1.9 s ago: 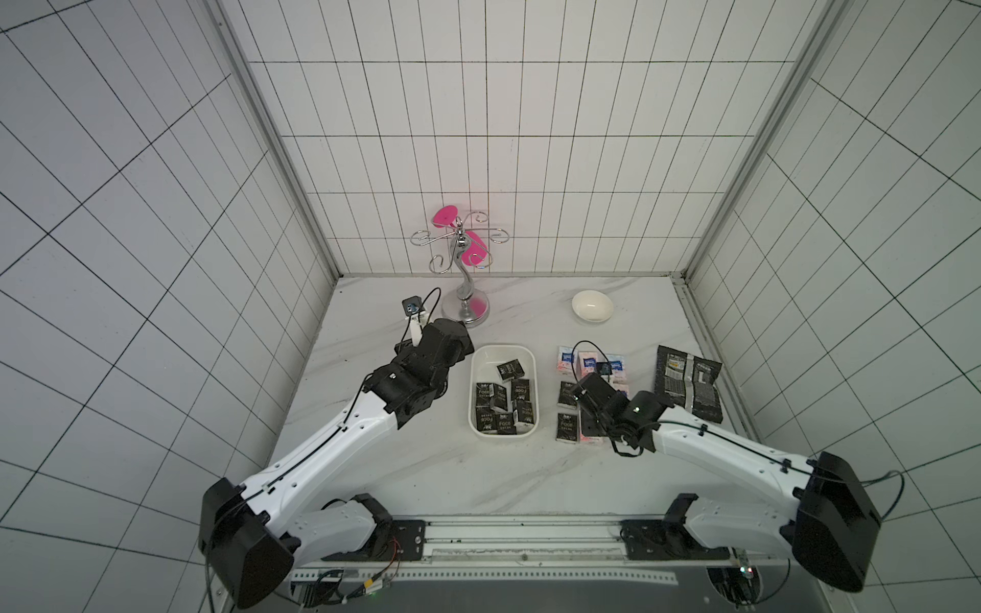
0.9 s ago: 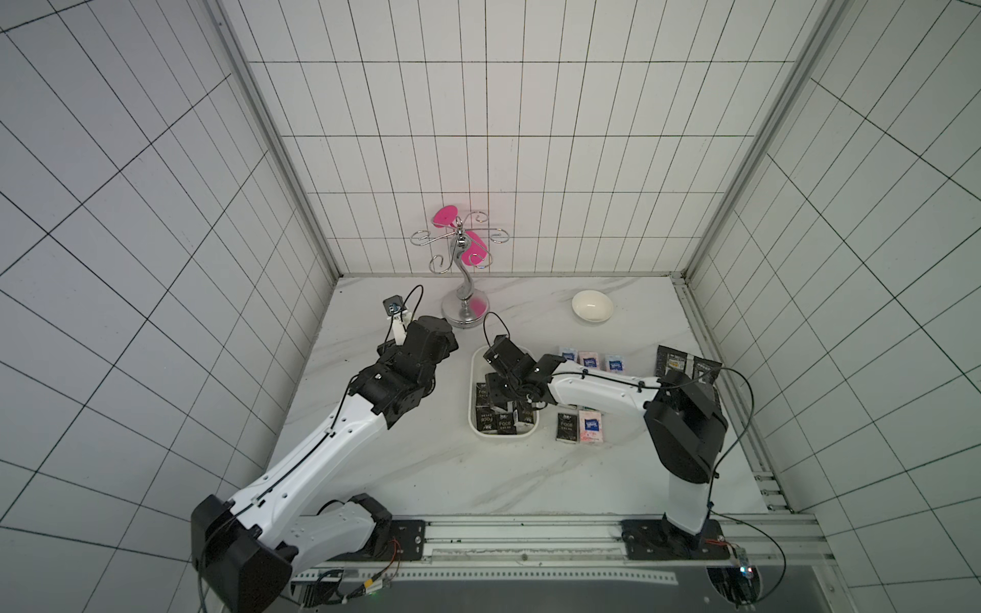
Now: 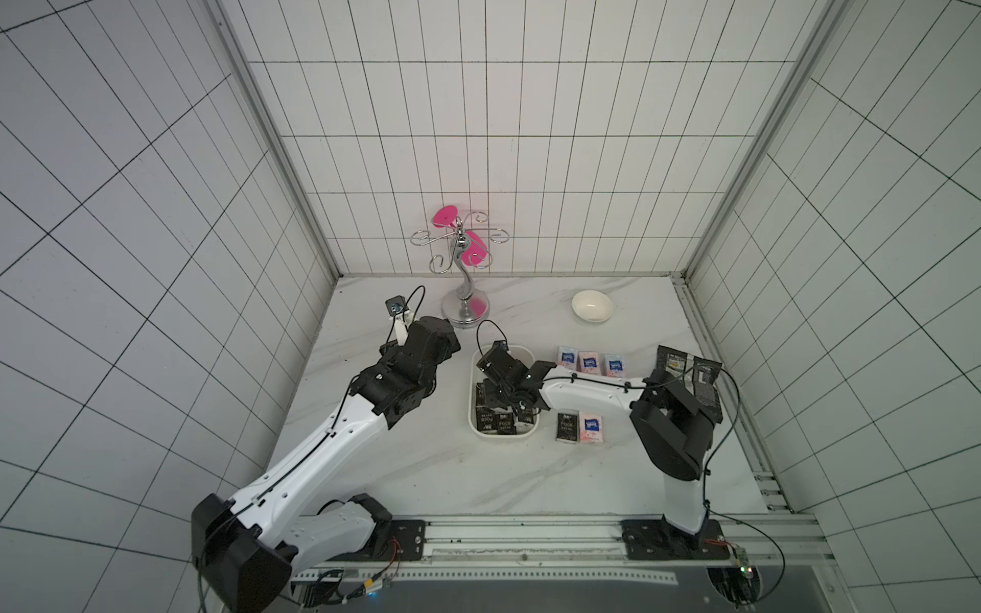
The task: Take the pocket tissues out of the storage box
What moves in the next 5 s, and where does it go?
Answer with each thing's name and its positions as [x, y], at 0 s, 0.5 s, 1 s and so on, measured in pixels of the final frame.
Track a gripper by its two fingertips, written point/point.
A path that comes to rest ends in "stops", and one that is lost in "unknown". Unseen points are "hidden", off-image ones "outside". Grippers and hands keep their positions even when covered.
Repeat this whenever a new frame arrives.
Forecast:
black pocket tissue pack: hidden hidden hidden [557, 386] [603, 415] [617, 432] [617, 435] [616, 437] [615, 437] hidden [618, 432]
robot's right gripper: [490, 393]/[497, 392] [491, 391]/[492, 391] [499, 378]/[499, 378] [556, 375]/[556, 375] [616, 416]/[617, 416] [620, 430]/[621, 430] [611, 429]/[623, 431] [609, 441]/[619, 443] [606, 451]/[619, 454] [610, 445]/[624, 449] [581, 400]/[598, 401]

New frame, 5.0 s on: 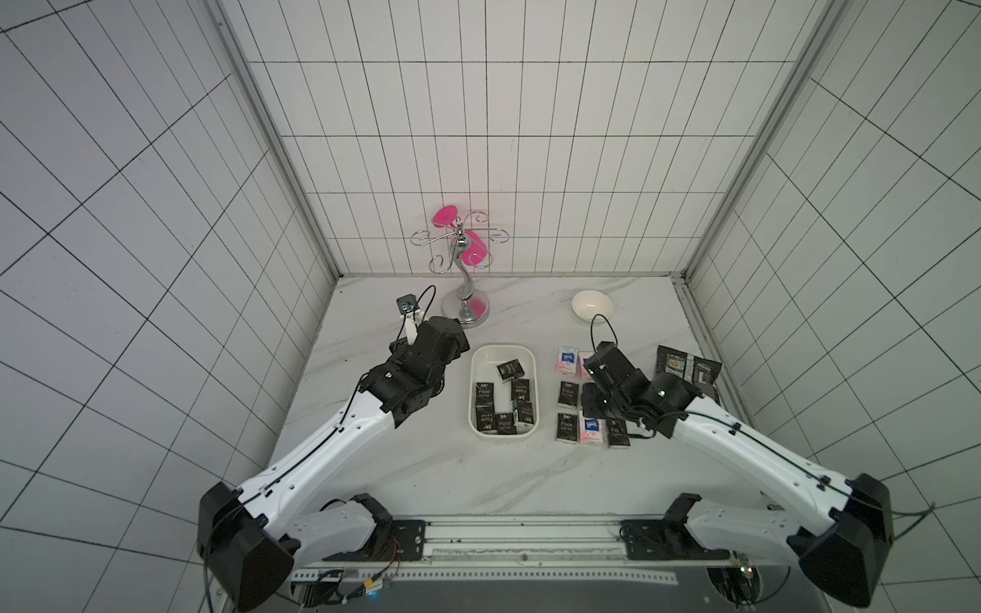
black pocket tissue pack: [484, 394] [484, 394] [484, 394] [484, 394] [482, 386] [497, 382] [526, 406] [533, 458] [533, 458] [523, 463] [523, 463]
robot's right gripper: [581, 400]/[597, 401] [504, 384]/[519, 383] [486, 391]/[499, 389] [486, 398]/[493, 397] [488, 397]/[488, 397] [492, 376]/[492, 376] [555, 407]/[555, 407] [572, 444]/[578, 444] [544, 451]/[559, 451] [532, 454]/[547, 454] [530, 465]/[547, 459]

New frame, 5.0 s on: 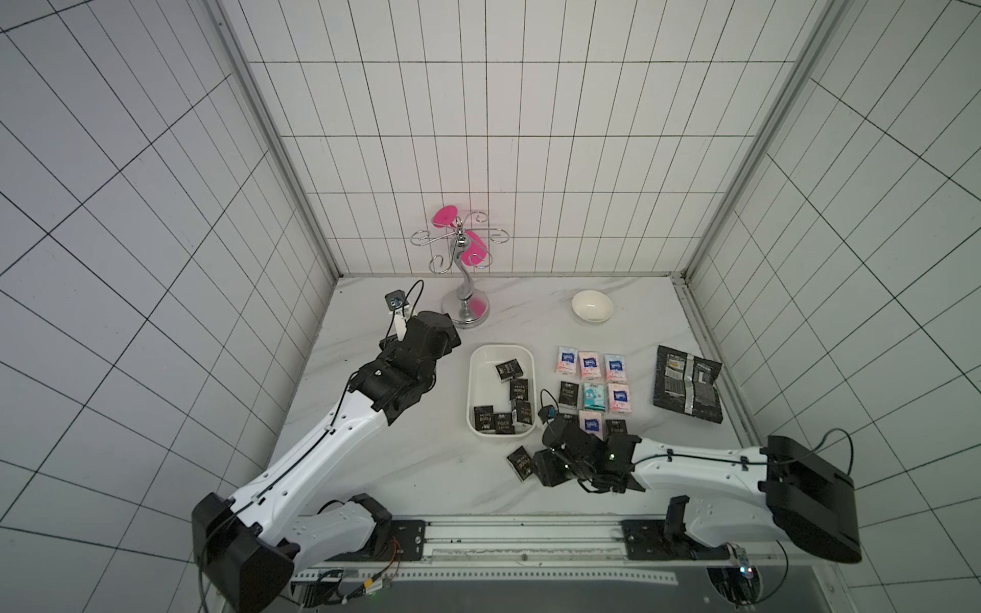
black pocket tissue pack: [523, 463] [519, 463] [515, 463] [517, 463] [548, 461] [569, 461] stops
robot's right gripper: [530, 467]/[547, 461] [522, 468]/[539, 459] [515, 465]/[531, 457] [516, 461]/[522, 459] [553, 463]/[557, 462] [576, 463]/[581, 463] [574, 447]/[587, 446] [529, 380]/[544, 378] [497, 363]/[512, 362] [499, 362]/[516, 361] [505, 357]/[523, 357]

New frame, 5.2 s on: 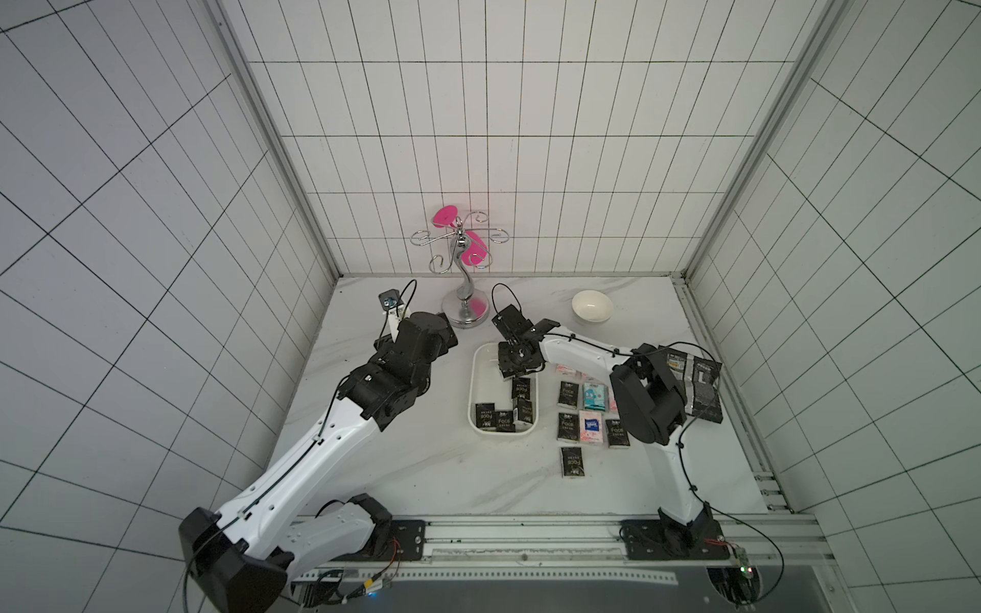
black pocket tissue pack: [510, 368] [506, 371] [498, 377] [498, 377] [498, 377] [497, 377] [492, 374] [487, 375] [508, 379] [528, 383] [555, 379]
robot's right gripper: [504, 359]/[522, 359] [496, 362]/[514, 361] [482, 361]/[499, 360] [491, 375]/[508, 376] [490, 381]/[507, 384] [489, 381]/[506, 386] [487, 372]/[503, 377] [487, 374]/[493, 376] [490, 372]/[494, 373] [515, 373]/[518, 374] [562, 374]/[565, 374]

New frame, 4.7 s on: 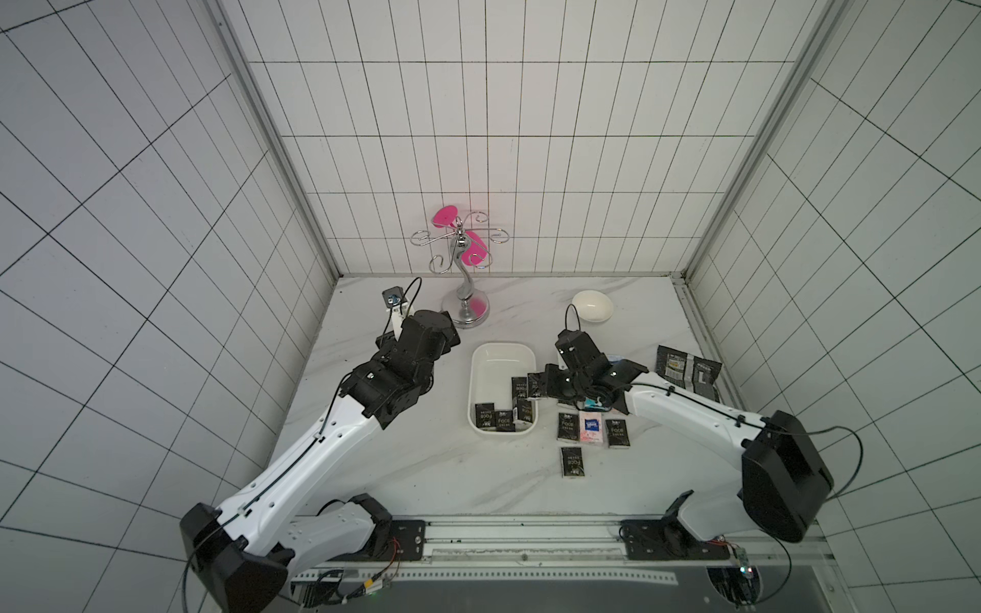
black pocket tissue pack: [537, 385] [567, 375] [552, 362] [546, 364] hidden hidden hidden hidden hidden hidden hidden
robot's right gripper: [540, 383]/[543, 384] [569, 375]/[572, 376] [556, 361]/[559, 362] [546, 361]/[549, 362] [544, 363]/[553, 366] [529, 353]/[542, 354] [503, 378]/[520, 377] [502, 380]/[517, 380] [507, 383]/[513, 383] [490, 382]/[496, 382] [494, 367]/[510, 367]

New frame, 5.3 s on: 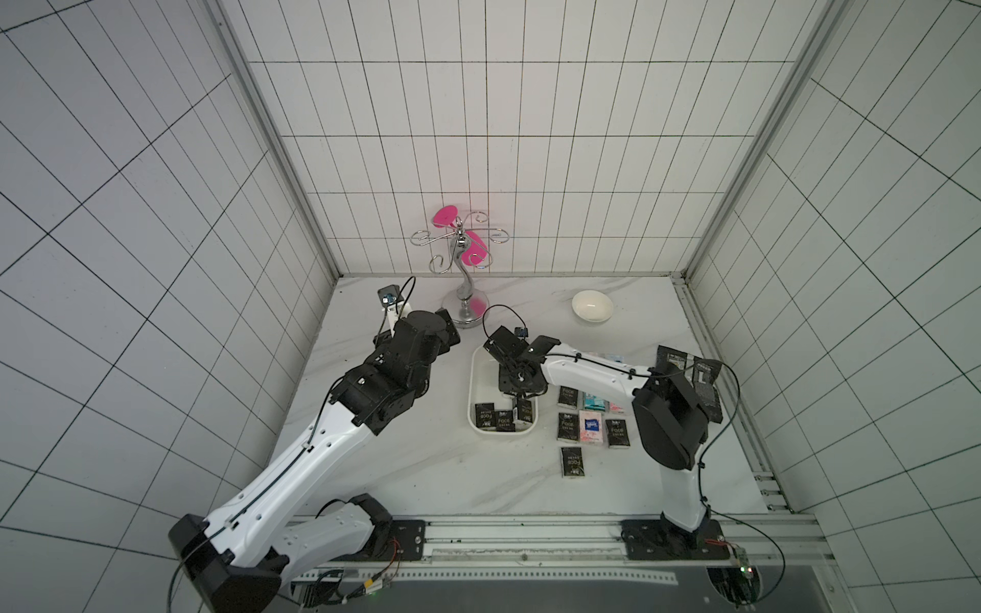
black pocket tissue pack: [515, 386] [515, 386] [512, 385] [511, 384] [509, 383] [506, 380] [509, 378] [534, 374] [553, 373] [551, 385] [549, 391]
robot's right gripper: [508, 380]/[526, 381] [507, 380]/[526, 384] [503, 382]/[522, 387] [499, 380]/[519, 383] [505, 376]/[525, 380] [498, 378]/[517, 382] [498, 378]/[511, 380] [503, 355]/[516, 357] [550, 374]/[563, 377] [543, 384]/[556, 387] [540, 390]/[556, 393]

